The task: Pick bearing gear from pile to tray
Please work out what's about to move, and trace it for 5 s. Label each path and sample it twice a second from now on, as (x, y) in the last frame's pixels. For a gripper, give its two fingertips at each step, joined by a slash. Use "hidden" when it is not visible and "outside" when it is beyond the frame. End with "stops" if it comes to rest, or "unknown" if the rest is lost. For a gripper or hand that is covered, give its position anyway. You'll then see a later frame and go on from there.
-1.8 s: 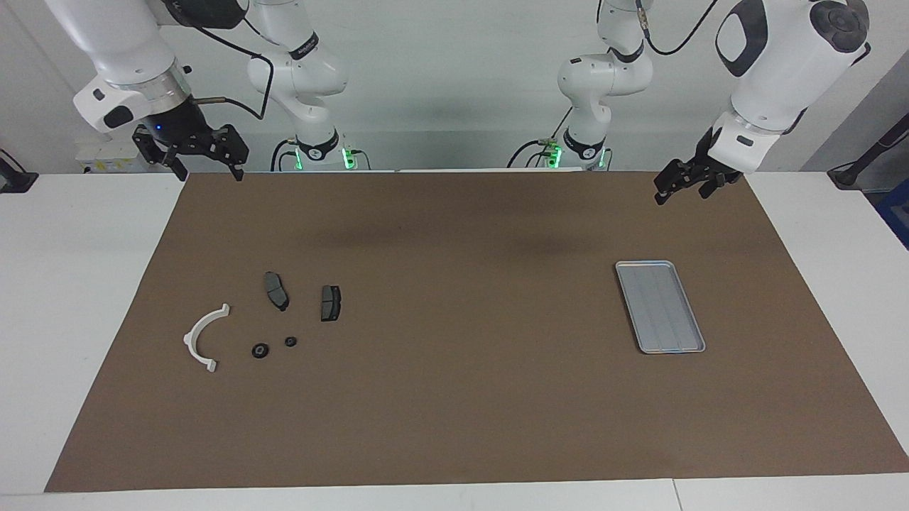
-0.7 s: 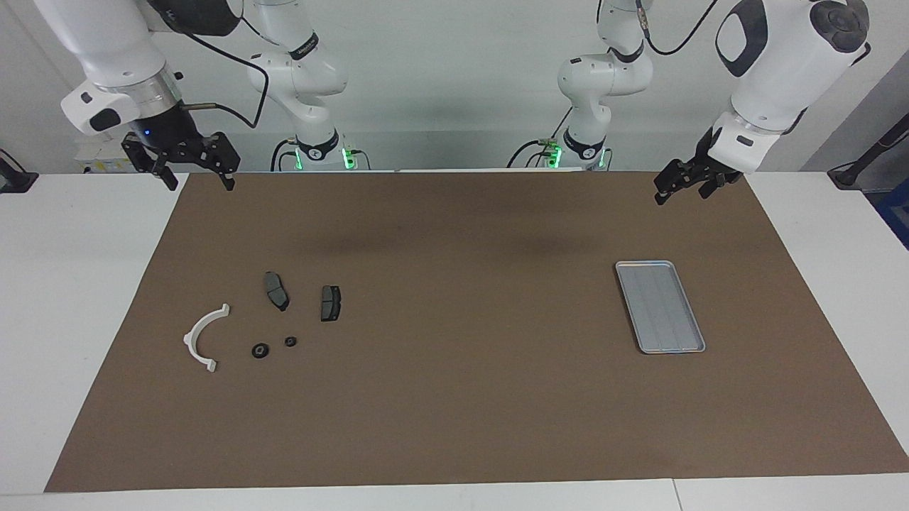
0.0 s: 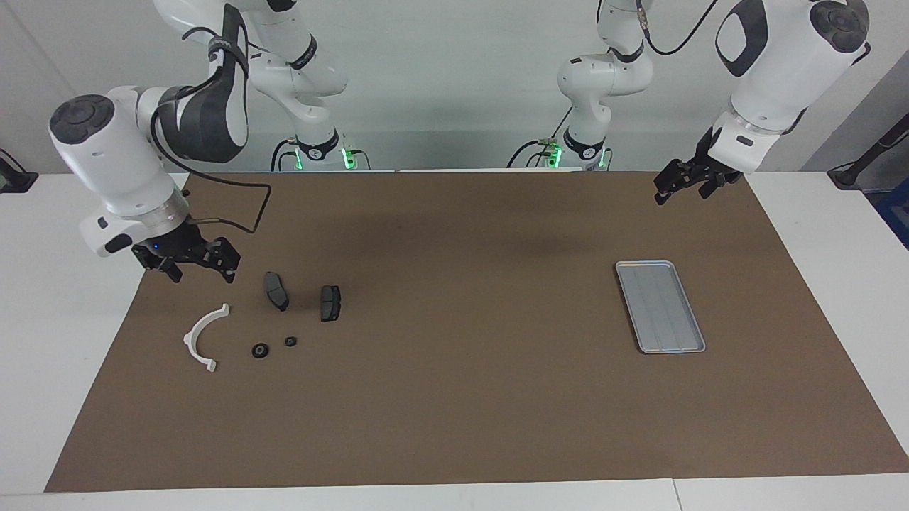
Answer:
larger black bearing gear: (260, 351) (260, 351) (260, 351) (260, 351) (260, 351) (260, 351) (260, 351) (260, 351) (257, 351) (251, 353) (297, 337)
robot's right gripper: (180, 278)/(229, 279) (197, 324)/(243, 324) (211, 347)/(255, 347) (229, 353)/(271, 351) (231, 355)/(273, 352) (229, 351)/(269, 348) (233, 350)/(271, 346) (236, 348)/(274, 344) (248, 348)/(265, 346) (246, 350)/(261, 349) (284, 333)/(300, 333)

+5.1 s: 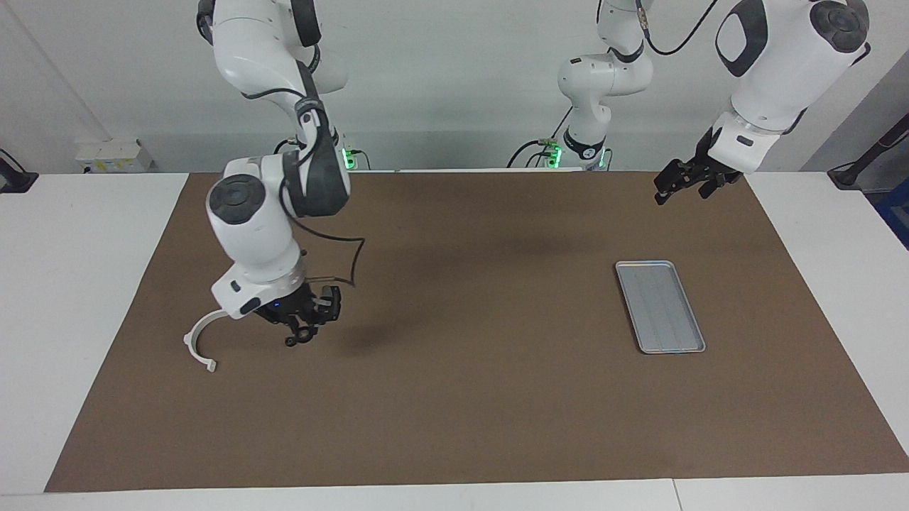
larger black bearing gear: (304, 335) (384, 307) (440, 290) (453, 294) stops
robot's left gripper: (662, 201)/(703, 194) (662, 201)/(703, 194) (662, 201)/(703, 194) (662, 201)/(703, 194) (662, 201)/(703, 194) (662, 201)/(703, 194) (660, 200)/(701, 194) (626, 205)/(669, 200) (538, 245)/(576, 234) (460, 284)/(497, 270) (438, 297)/(472, 282)
robot's right gripper: (299, 329)/(315, 330) (404, 293)/(419, 296) (438, 287)/(452, 290) (448, 291)/(461, 294) (443, 292)/(456, 295) (429, 294)/(460, 300) (302, 330)/(338, 329) (276, 335)/(312, 329) (268, 339)/(303, 332) (269, 341)/(304, 333) (272, 346)/(306, 339)

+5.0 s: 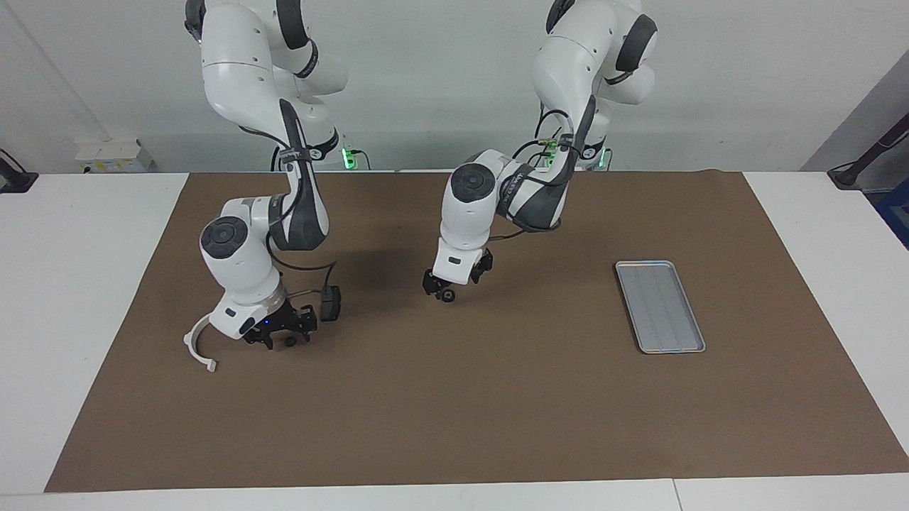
larger black bearing gear: (447, 295) (447, 295) (447, 295) (447, 295) (448, 296) (495, 295) (583, 277) (626, 274) (646, 275) (642, 278) (639, 280)
smaller black bearing gear: (290, 341) (290, 341) (288, 340) (270, 338) (282, 336) (314, 331) (389, 310) (445, 293) (454, 296) stops
robot's left gripper: (438, 297)/(472, 282) (429, 299)/(462, 284) (431, 305)/(463, 290) (434, 304)/(460, 292) (443, 301)/(455, 295) (498, 301)/(511, 295) (585, 283)/(599, 278) (623, 280)/(636, 278) (645, 280)/(658, 278) (641, 283)/(654, 281) (637, 286)/(649, 284)
robot's right gripper: (272, 346)/(306, 339) (279, 345)/(306, 340) (281, 344)/(292, 341) (264, 341)/(276, 338) (277, 338)/(289, 337) (300, 335)/(312, 334) (384, 311)/(395, 312) (443, 294)/(453, 295) (450, 296)/(460, 298) (442, 297)/(462, 300) (415, 304)/(450, 310)

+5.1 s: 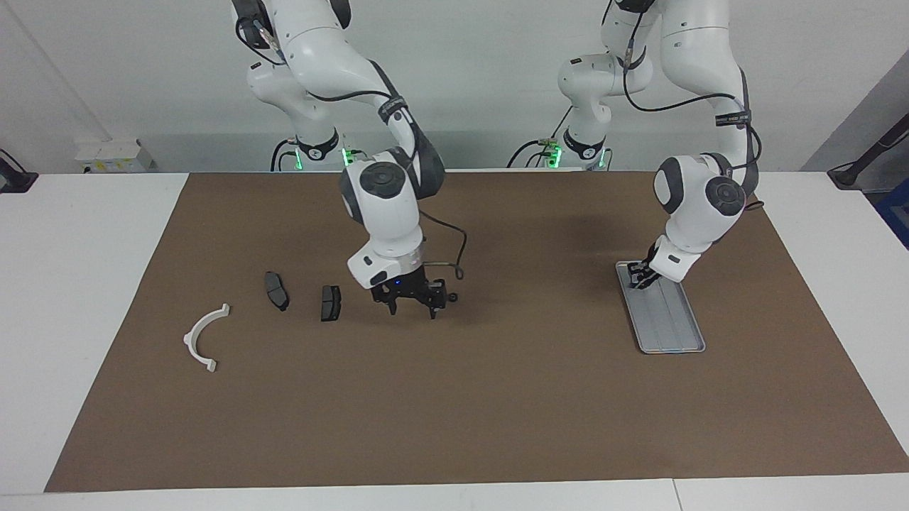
smaller black bearing gear: (453, 297) (453, 297) (453, 297) (453, 297) (453, 297) hidden hidden hidden hidden hidden (622, 321)
robot's left gripper: (636, 286)/(648, 284) (629, 286)/(661, 280) (610, 290)/(643, 279) (519, 286)/(551, 270) (464, 303)/(496, 286) (441, 310)/(473, 293) (436, 306)/(467, 290) (439, 306)/(462, 293) (446, 303)/(454, 299) (498, 308)/(506, 302) (604, 326)/(613, 322)
robot's right gripper: (394, 313)/(431, 317) (263, 339)/(306, 332) (214, 261)/(263, 254) (192, 207)/(241, 202) (192, 187)/(240, 181) (195, 185)/(244, 179) (192, 182)/(241, 177) (185, 180)/(234, 177) stops

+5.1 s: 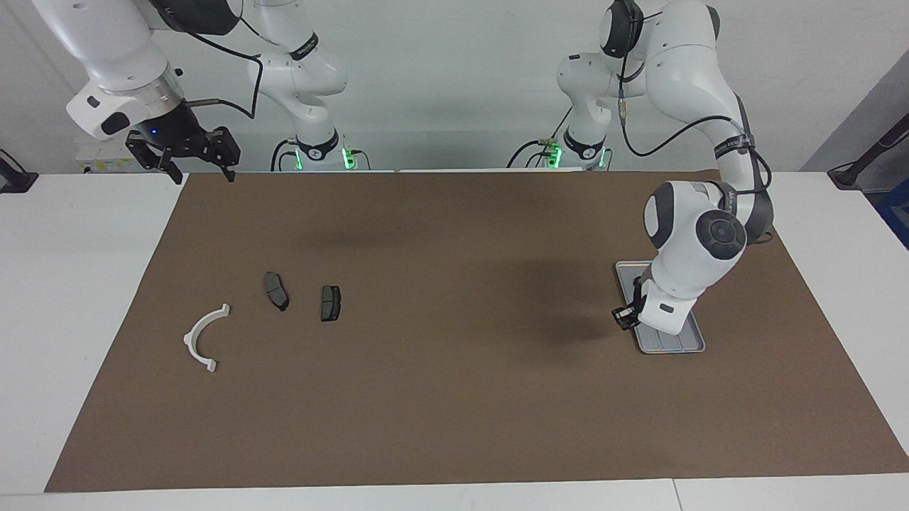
smaller black bearing gear: (622, 321) (653, 324) stops
robot's left gripper: (625, 327)/(634, 324) (656, 331)/(665, 329) (651, 323)/(660, 321) (648, 322)/(657, 320) (642, 323)/(668, 317) (659, 303)/(696, 294) (668, 257)/(707, 248) (676, 218)/(717, 210) stops

